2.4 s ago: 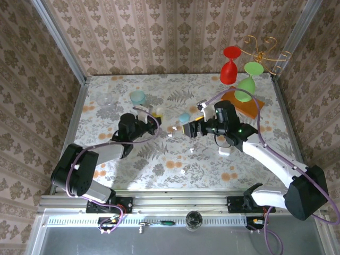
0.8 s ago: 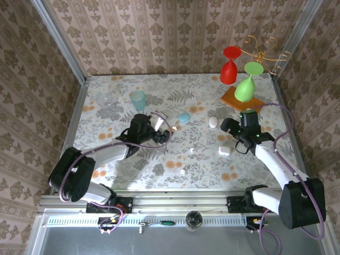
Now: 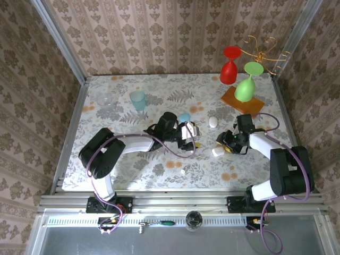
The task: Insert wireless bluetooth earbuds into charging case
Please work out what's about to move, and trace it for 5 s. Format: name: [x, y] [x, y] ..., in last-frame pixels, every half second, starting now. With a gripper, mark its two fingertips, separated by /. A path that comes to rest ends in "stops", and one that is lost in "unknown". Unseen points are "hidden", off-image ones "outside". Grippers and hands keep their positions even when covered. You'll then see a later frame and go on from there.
white earbud charging case: [218, 151] [217, 152] hidden hidden hidden [201, 143] [200, 142] [199, 140] [197, 138] [194, 132] [185, 131]
robot's left gripper: [199, 129]/[201, 143] [211, 135]/[214, 146] [217, 143]/[223, 153] [215, 146]/[221, 154] [211, 149]/[214, 156] [205, 138]/[205, 147] [201, 139]/[201, 147] [201, 138]/[201, 147] [195, 130]/[198, 147] [187, 127]/[190, 139] [189, 130]/[190, 137]
robot's right gripper: [219, 141]/[225, 146] [223, 136]/[232, 143] [239, 132]/[247, 141] [240, 134]/[249, 143] [239, 132]/[247, 140] [222, 131]/[231, 135] [202, 138]/[211, 137] [200, 139]/[203, 139] [200, 136]/[203, 135] [196, 128]/[198, 126] [190, 128]/[191, 125]

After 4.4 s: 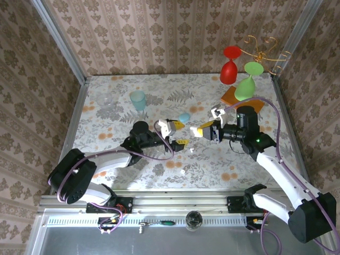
white earbud charging case: [197, 132] [188, 131] [185, 130] [185, 130] [185, 129] [184, 129] [179, 129] [168, 127] [155, 120] stops
robot's left gripper: [185, 126]/[190, 140] [189, 129]/[190, 137] [187, 130]/[188, 136] [188, 130]/[189, 136] [188, 131]/[188, 134] [187, 129]/[188, 132] [180, 131]/[181, 134] [168, 129]/[169, 131] [155, 122]/[157, 125] stops
robot's right gripper: [199, 128]/[201, 126] [190, 129]/[191, 127] [190, 127]/[191, 125] [190, 127]/[191, 125] [189, 128]/[191, 125] [190, 125]/[196, 116] [195, 115]/[208, 109] [194, 132]/[206, 132] [176, 156]/[187, 154] [174, 161]/[183, 159] [176, 170]/[184, 167]

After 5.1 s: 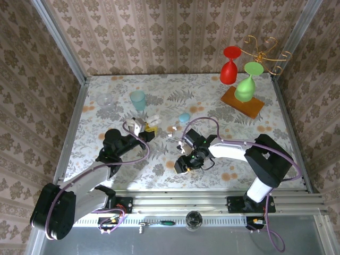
robot's right gripper: [177, 171]/[185, 169] [178, 172]/[186, 170] [173, 170]/[179, 166] [177, 172]/[183, 168] [180, 174]/[185, 171] [176, 170]/[181, 166] [177, 173]/[182, 169] [179, 174]/[182, 171] [180, 174]/[182, 172] [183, 165]/[186, 163] [187, 154]/[191, 152]

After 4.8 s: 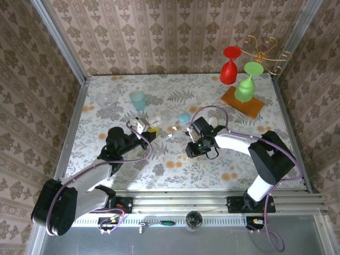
white earbud charging case: [155, 122] [155, 122] [159, 124] [166, 127] [169, 127] [171, 127] [172, 127] [172, 126] [172, 129] [169, 132] [162, 127]
white wireless earbud: hidden hidden hidden [188, 138] [182, 135] [176, 132] [173, 130] [173, 129] [174, 131] [171, 134] [165, 129]
robot's left gripper: [156, 125]/[158, 127] [156, 125]/[158, 127] [159, 126]/[161, 128] [170, 132]/[171, 135] [176, 135]/[177, 138] [177, 134]/[178, 136] [177, 134]/[178, 136] [177, 132]/[178, 135] [174, 133]/[175, 136] [171, 135]/[172, 138] [163, 130]/[164, 132]
robot's right gripper: [188, 153]/[191, 152] [187, 155]/[192, 154] [191, 152]/[193, 151] [191, 126]/[194, 124] [180, 126]/[183, 123] [176, 128]/[178, 125] [174, 129]/[176, 126] [172, 133]/[176, 127] [191, 122]/[201, 116] [195, 136]/[203, 137] [177, 127]/[185, 127]

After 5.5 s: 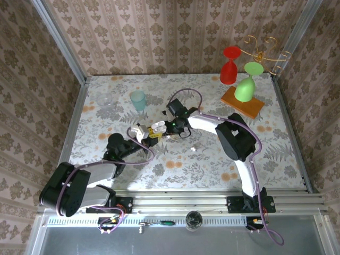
white earbud charging case: [159, 127] [159, 127] [149, 124] [143, 121] [142, 122] [143, 122] [145, 124] [153, 128] [164, 128] [167, 126] [166, 124]
white wireless earbud: [161, 129] [161, 129] [152, 124] [146, 122] [145, 122] [146, 123] [148, 125] [156, 129] [166, 129] [169, 127] [169, 125]
white wireless earbud: [168, 137] [168, 138] [167, 143] [167, 146] [168, 147] [168, 148] [167, 149] [174, 128] [172, 123] [171, 121] [168, 123]
robot's left gripper: [160, 129]/[161, 132] [159, 130]/[161, 132] [153, 127]/[155, 129] [144, 123]/[146, 125] [144, 125]/[146, 126] [144, 125]/[147, 127] [145, 126]/[148, 128] [155, 132]/[157, 133] [167, 132]/[169, 134] [170, 129]/[171, 131] [169, 128]/[171, 129]
robot's right gripper: [161, 132]/[168, 131] [162, 135]/[169, 134] [161, 136]/[166, 134] [158, 145]/[164, 142] [166, 137]/[172, 135] [165, 143]/[170, 142] [168, 145]/[171, 144] [177, 134]/[180, 133] [173, 114]/[176, 112] [172, 115]/[175, 113] [173, 117]/[176, 116]

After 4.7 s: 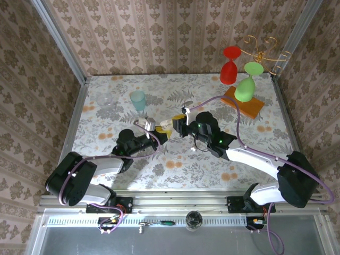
white wireless earbud: [170, 123] [167, 124] [165, 124] [164, 126] [166, 129] [165, 128] [164, 128] [164, 129] [165, 129] [165, 130] [166, 133]
robot's right gripper: [173, 117]/[176, 116] [173, 117]/[176, 116] [171, 122]/[177, 118] [182, 113]/[189, 111] [178, 120]/[184, 118] [176, 123]/[181, 121] [174, 124]/[179, 122] [174, 123]/[181, 120] [172, 125]/[181, 120] [171, 125]/[181, 120] [167, 117]/[179, 114]

